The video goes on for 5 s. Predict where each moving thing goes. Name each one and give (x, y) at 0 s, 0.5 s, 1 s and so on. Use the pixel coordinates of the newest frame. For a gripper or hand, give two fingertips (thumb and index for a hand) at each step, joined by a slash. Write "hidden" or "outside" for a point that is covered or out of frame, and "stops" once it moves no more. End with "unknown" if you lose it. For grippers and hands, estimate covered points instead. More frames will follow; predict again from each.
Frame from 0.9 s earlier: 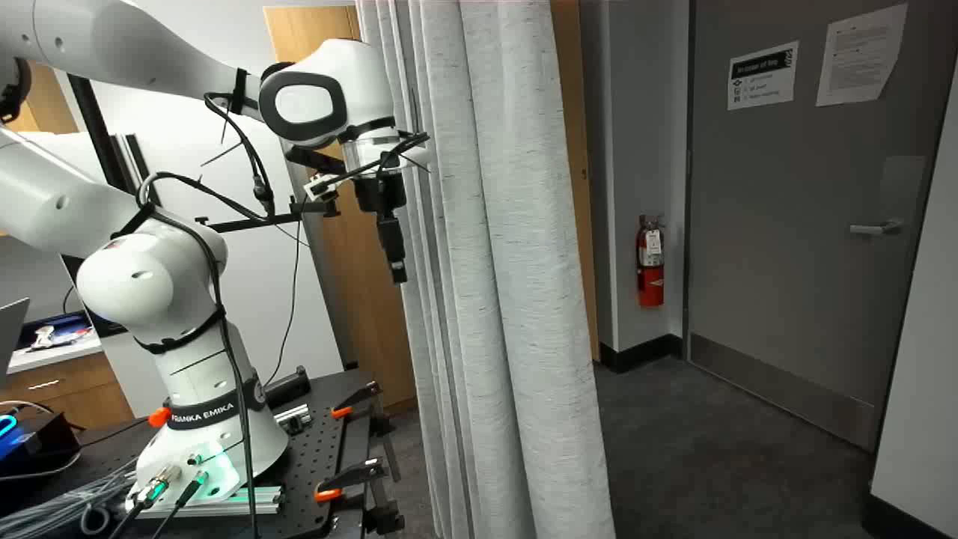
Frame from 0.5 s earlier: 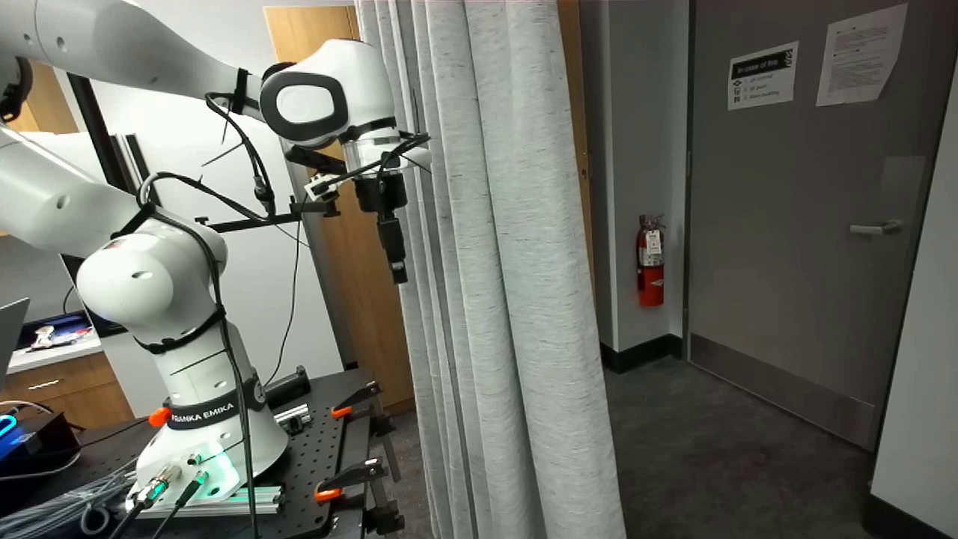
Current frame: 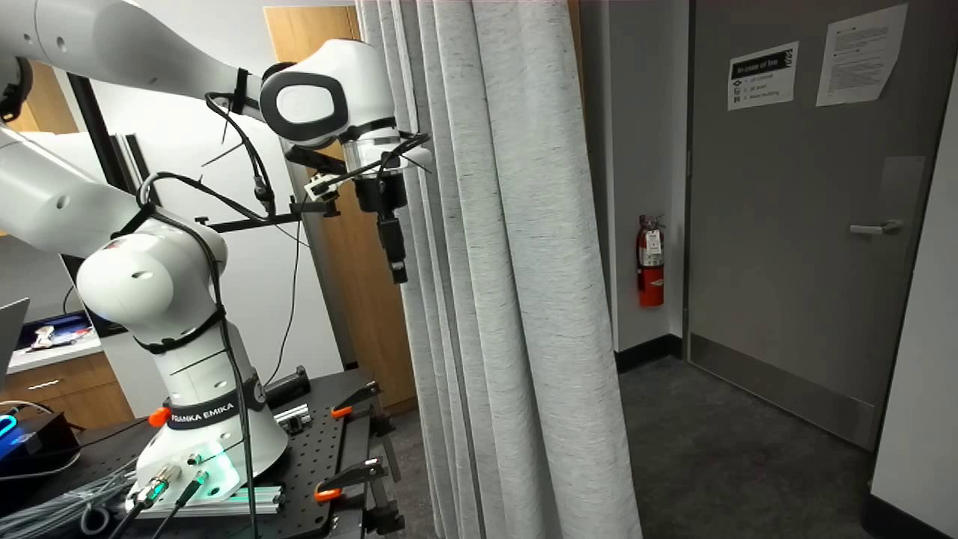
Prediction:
gripper: (401, 281)/(396, 269) (401, 281)/(396, 269) (414, 285)/(412, 272) (403, 292)/(405, 275) (404, 294)/(405, 277) (420, 282)/(418, 267) (484, 211)/(469, 209) (525, 134)/(500, 150) (533, 123)/(506, 142) (537, 96)/(511, 120) (548, 45)/(514, 72)

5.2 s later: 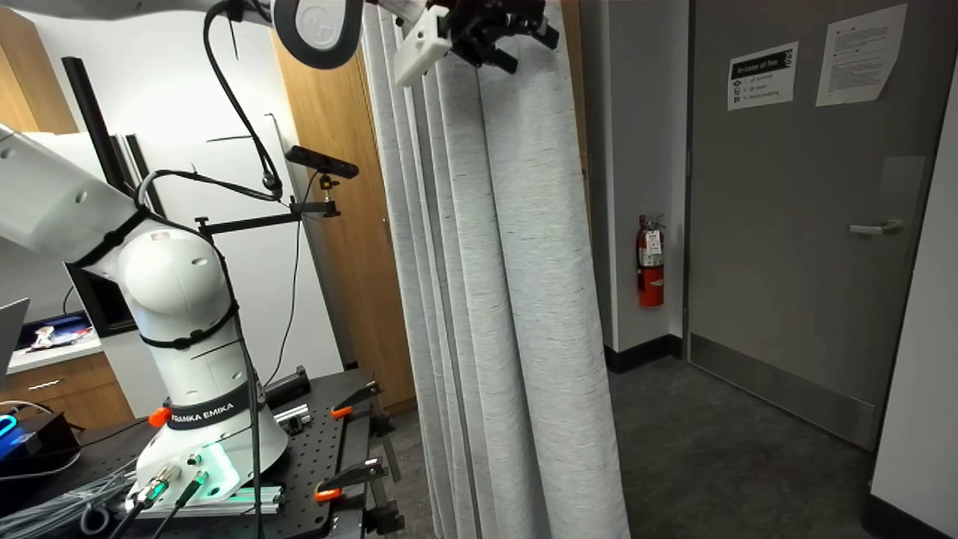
light grey curtain: (498, 264) (503, 264) (502, 267) (500, 271) (497, 275) (475, 277) (452, 278) (429, 278) (417, 274) (426, 274) (442, 278)
human hand: outside outside outside outside outside outside outside (5, 235)/(17, 235) (6, 239)/(15, 239) (25, 236)/(43, 232) (21, 232)/(40, 226)
gripper: (554, 41)/(516, 66) (578, 29)/(539, 52) (590, 27)/(576, 35) (579, 36)/(578, 37) (529, 62)/(528, 63) (490, 67)/(489, 68) (447, 81)/(446, 81) (411, 86)/(410, 86) (399, 83)/(398, 84) (407, 83)/(406, 83) (421, 83)/(420, 84)

